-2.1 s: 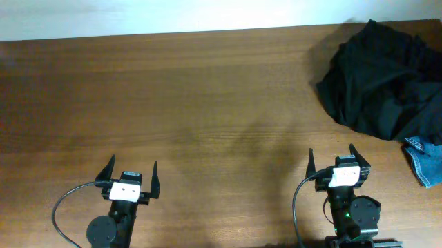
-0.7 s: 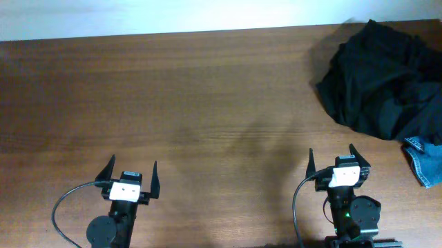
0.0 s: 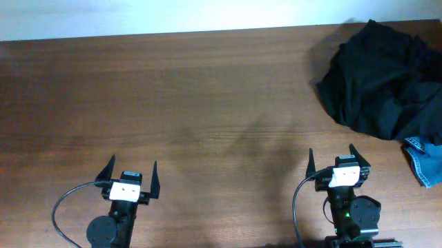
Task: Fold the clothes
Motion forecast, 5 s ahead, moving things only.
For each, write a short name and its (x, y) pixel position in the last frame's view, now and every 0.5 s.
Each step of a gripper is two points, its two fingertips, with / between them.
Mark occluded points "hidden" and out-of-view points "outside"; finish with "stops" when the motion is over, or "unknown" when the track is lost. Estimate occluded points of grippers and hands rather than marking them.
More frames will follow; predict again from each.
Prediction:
black trousers: (376, 90) (376, 90) (376, 90) (376, 90) (376, 90) (376, 90) (376, 90) (376, 90) (362, 88) (295, 85) (217, 91)
robot's left gripper: (114, 160)/(153, 165) (113, 160)/(152, 164) (116, 156)/(156, 163) (121, 102)/(159, 115) (145, 75)/(172, 84) (144, 80)/(172, 86) (142, 82)/(170, 88) (141, 83)/(169, 88) (140, 78)/(168, 84) (107, 78)/(136, 76) (106, 77)/(135, 75)
robot's right gripper: (313, 150)/(351, 146) (314, 147)/(353, 144) (319, 143)/(359, 141) (320, 107)/(362, 103) (325, 74)/(362, 77) (401, 70)/(428, 87) (383, 56)/(406, 70) (371, 64)/(388, 75) (362, 73)/(362, 73) (271, 35)/(271, 35) (226, 32)/(226, 32)

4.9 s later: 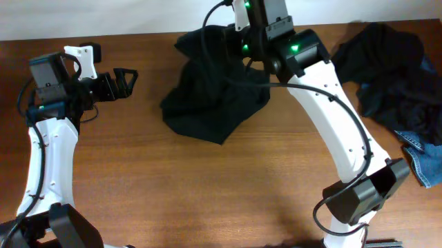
black trousers: (217, 88) (218, 99) (220, 102) (220, 102) (220, 102) (220, 102) (220, 102) (220, 104) (221, 106) (221, 109) (219, 89)
robot's left gripper: (106, 78)/(135, 76) (108, 76)/(135, 75) (105, 76)/(136, 78) (132, 81)/(160, 84) (124, 63)/(155, 68) (142, 32)/(170, 39) (185, 33)/(211, 43) (201, 43)/(226, 55) (201, 54)/(225, 67) (222, 68)/(223, 68) (217, 32)/(218, 32)
robot's right gripper: (226, 33)/(226, 33) (208, 36)/(225, 32) (216, 41)/(250, 32) (276, 37)/(302, 42) (270, 58)/(289, 64) (268, 63)/(285, 69) (267, 65)/(284, 70) (264, 70)/(280, 76) (261, 70)/(277, 75) (267, 73)/(268, 73) (271, 56)/(271, 56)

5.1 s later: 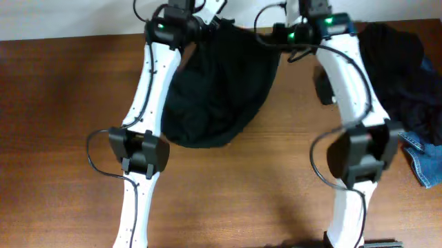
black trousers: (218, 85) (217, 79) (219, 105) (212, 101) (190, 56) (162, 56) (157, 60) (182, 64) (172, 65) (195, 77) (238, 92)
robot's left gripper: (212, 25)/(213, 26) (210, 10)/(213, 12) (140, 1)/(149, 4) (155, 2)/(163, 5) (61, 0)/outside outside (31, 2)/outside (30, 3)/(43, 0) (29, 7)/(41, 4) (37, 6)/(49, 4) (96, 9)/(108, 9)
robot's right gripper: (274, 43)/(274, 43) (268, 37)/(269, 37) (250, 63)/(251, 63) (232, 69)/(232, 69) outside outside outside outside outside outside (323, 22)/(357, 31)

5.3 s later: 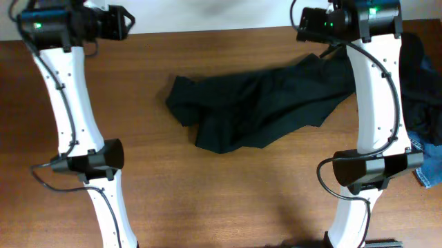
black trousers: (264, 101) (264, 101) (264, 101) (264, 101) (261, 100) (247, 95) (232, 90) (226, 87) (225, 87) (225, 87) (209, 87)
robot's left gripper: (125, 24)/(137, 25) (174, 76)/(183, 76) (176, 87)/(185, 88) (174, 79)/(192, 81) (187, 85)/(187, 85) (152, 43)/(157, 44) (145, 59)/(175, 67) (151, 91)/(179, 96) (150, 105)/(169, 106) (163, 109)/(163, 109) (129, 110)/(129, 110)
robot's right gripper: (304, 32)/(343, 37) (292, 42)/(330, 44) (295, 42)/(332, 43) (295, 42)/(332, 43) (295, 42)/(332, 43) (295, 43)/(332, 44) (296, 52)/(333, 52) (291, 59)/(327, 58) (291, 60)/(327, 58) stops

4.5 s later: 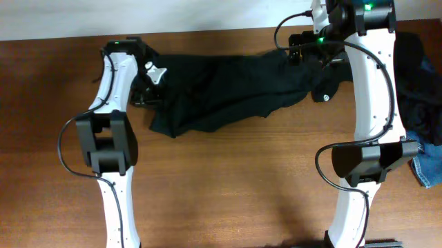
black trousers: (225, 87) (209, 87) (194, 92) (194, 97) (194, 97) (194, 97) (194, 93) (194, 88) (213, 84) (233, 89) (233, 89)
robot's left gripper: (163, 109)/(163, 109) (129, 110)/(129, 110) (97, 110)/(98, 110) (77, 108)/(112, 100) (105, 95)/(138, 91) (112, 91)/(145, 89) (112, 91)/(145, 90) (112, 91)/(145, 90) (112, 92)/(145, 90) (114, 92)/(146, 91) (128, 107)/(160, 107)
robot's right gripper: (291, 60)/(326, 57) (291, 58)/(326, 55) (291, 61)/(326, 58) (289, 71)/(322, 71) (289, 91)/(310, 100) (288, 94)/(309, 102) (282, 99)/(286, 100) (287, 65)/(288, 65) (301, 34)/(301, 34) (295, 54)/(312, 51) (289, 78)/(312, 76)

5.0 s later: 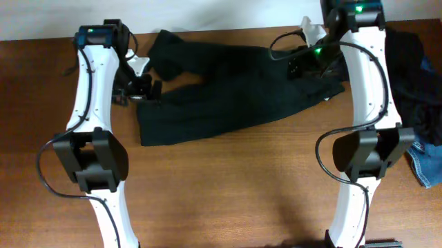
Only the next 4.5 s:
black trousers: (233, 89) (233, 89) (233, 89) (235, 88) (236, 88) (235, 88) (221, 72) (205, 51) (194, 39) (185, 30)
robot's left gripper: (128, 107)/(160, 107) (135, 128)/(168, 124) (133, 141)/(165, 134) (144, 144)/(168, 137) (158, 138)/(161, 137) (156, 137)/(160, 136) (118, 100)/(122, 99) (87, 63)/(91, 62) (61, 54)/(66, 53) (61, 36)/(66, 35)
robot's right gripper: (289, 78)/(312, 76) (309, 78)/(332, 81) (314, 82)/(336, 86) (320, 80)/(341, 83) (331, 81)/(351, 85) (330, 93)/(330, 93) (314, 63)/(314, 63) (327, 32)/(327, 32) (313, 23)/(313, 23) outside

